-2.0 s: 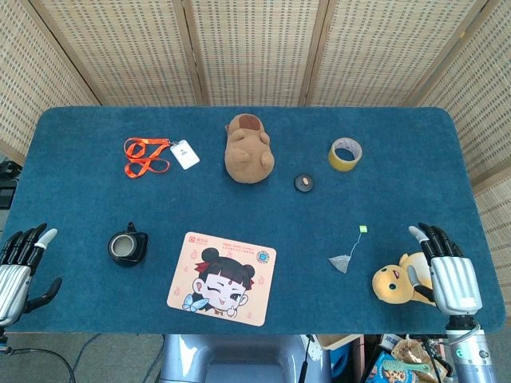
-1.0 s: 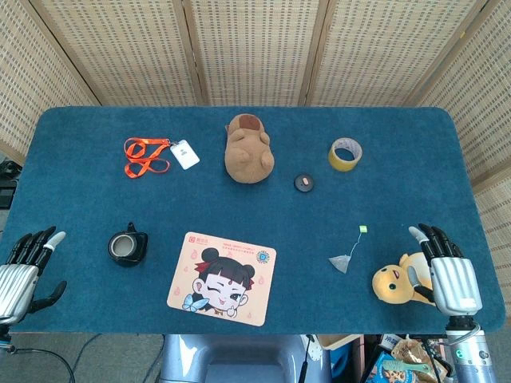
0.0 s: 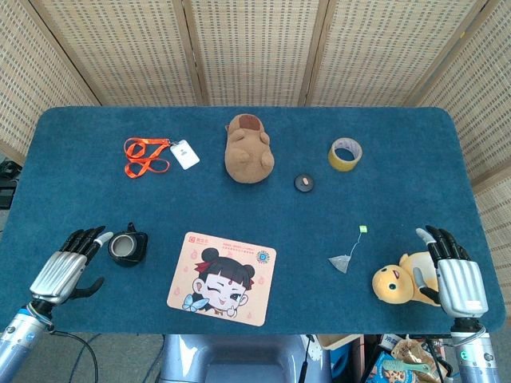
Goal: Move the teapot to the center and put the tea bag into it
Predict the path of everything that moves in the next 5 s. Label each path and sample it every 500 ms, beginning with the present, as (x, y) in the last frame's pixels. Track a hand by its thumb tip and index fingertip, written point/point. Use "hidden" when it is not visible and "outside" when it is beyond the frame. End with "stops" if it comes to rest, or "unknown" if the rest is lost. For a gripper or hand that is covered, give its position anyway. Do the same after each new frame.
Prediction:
black teapot: (128, 247) (128, 247) (128, 247) (128, 247) (129, 246) (136, 239) (146, 236) (152, 235) stops
left robot hand: (103, 278)/(112, 234) (113, 274)/(123, 232) (109, 271)/(117, 228) (104, 267)/(110, 222) (110, 257)/(114, 213) (115, 241)/(121, 198) (128, 226)/(136, 183) (141, 221)/(156, 176) (136, 228)/(148, 178) (130, 251)/(141, 214) (132, 267)/(141, 236)
right robot hand: (416, 269)/(418, 230) (418, 269)/(419, 230) (418, 269)/(420, 230) (418, 268)/(420, 229) (422, 268)/(425, 229) (426, 270)/(428, 230) (429, 271)/(433, 232) (431, 272)/(436, 233) (430, 271)/(434, 232) (425, 271)/(428, 231) (423, 271)/(425, 231)

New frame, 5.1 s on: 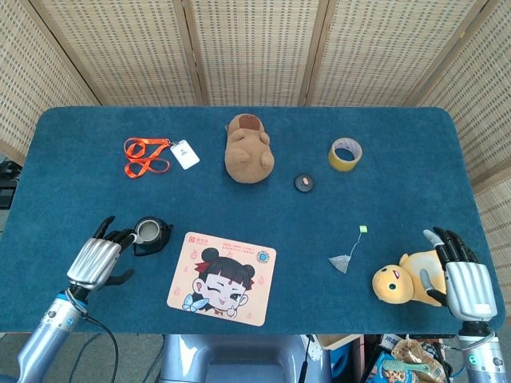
black teapot: (152, 235) (152, 235) (152, 235) (154, 236) (150, 242) (149, 247) (149, 248) (149, 248) (149, 248) (149, 251) (148, 252)
left robot hand: (133, 271)/(141, 241) (137, 276)/(145, 247) (142, 274)/(149, 247) (144, 276)/(151, 248) (132, 280)/(140, 252) (129, 280)/(136, 251) (134, 282)/(139, 252) (134, 285)/(139, 257) (133, 288)/(138, 263) (132, 288)/(135, 269) (133, 289)/(133, 278)

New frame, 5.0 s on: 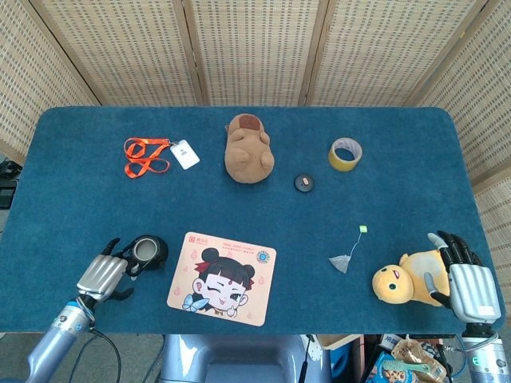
black teapot: (148, 252) (148, 254) (152, 260) (155, 263) (158, 264) (164, 263) (178, 255) (197, 241) (225, 240) (257, 242) (267, 241)
left robot hand: (133, 289)/(133, 278) (138, 282)/(135, 278) (152, 275)/(145, 273) (157, 274)/(150, 269) (158, 275)/(152, 271) (158, 270)/(153, 264) (168, 256)/(164, 251) (188, 239)/(184, 235) (220, 235)/(215, 231) (255, 235)/(252, 231) (267, 237)/(263, 234)
right robot hand: (427, 274)/(430, 235) (429, 272)/(431, 233) (430, 273)/(433, 234) (430, 272)/(432, 233) (429, 273)/(432, 233) (428, 272)/(431, 233) (426, 272)/(428, 233) (422, 272)/(422, 233) (415, 272)/(413, 233) stops

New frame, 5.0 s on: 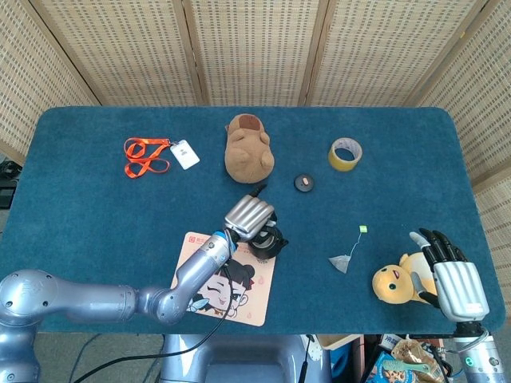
black teapot: (267, 241) (273, 239) (276, 242) stops
left robot hand: (267, 237)/(263, 234) (275, 237)/(271, 233) (280, 241)/(276, 237) (282, 243)/(282, 235) (283, 244)/(286, 232) (283, 246)/(287, 233) (283, 252)/(302, 216) (285, 243)/(305, 202) (278, 232)/(301, 192) (255, 230)/(277, 187) (196, 233)/(211, 186)
right robot hand: (414, 274)/(411, 234) (417, 274)/(414, 235) (419, 275)/(417, 236) (420, 275)/(420, 236) (422, 276)/(421, 236) (423, 277)/(422, 237) (424, 278)/(423, 238) (424, 277)/(423, 238) (423, 277)/(423, 237) (421, 275)/(421, 236) (418, 273)/(417, 234)

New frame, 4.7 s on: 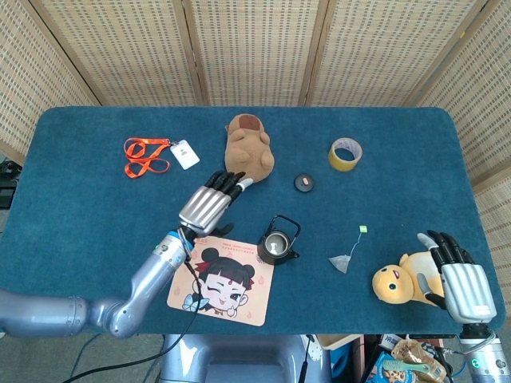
left robot hand: (232, 226)/(252, 180) (164, 239)/(174, 191) (117, 254)/(120, 203) (97, 261)/(94, 210) (81, 267)/(75, 214) (80, 264)/(74, 211) (77, 261)/(71, 209) (76, 261)/(69, 209) (75, 260)/(69, 209) (72, 257)/(65, 205) (69, 253)/(61, 200)
right robot hand: (420, 274)/(419, 235) (417, 272)/(415, 233) (407, 271)/(404, 231) (385, 263)/(377, 224) (367, 255)/(355, 218) (359, 245)/(347, 214) (352, 234)/(341, 215) (352, 231)/(344, 216) (359, 231)/(352, 219) (364, 233)/(359, 220) (363, 234)/(359, 221)

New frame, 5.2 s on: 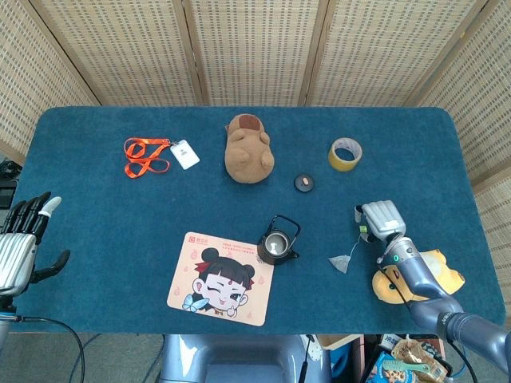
right robot hand: (362, 234)/(358, 221) (362, 232)/(359, 221) (362, 232)/(358, 221) (359, 229)/(355, 218) (356, 231)/(352, 219) (360, 231)/(357, 219) (367, 230)/(365, 219) (369, 230)/(367, 220) (371, 230)/(370, 221) (373, 227)/(372, 221) (374, 225)/(373, 220)

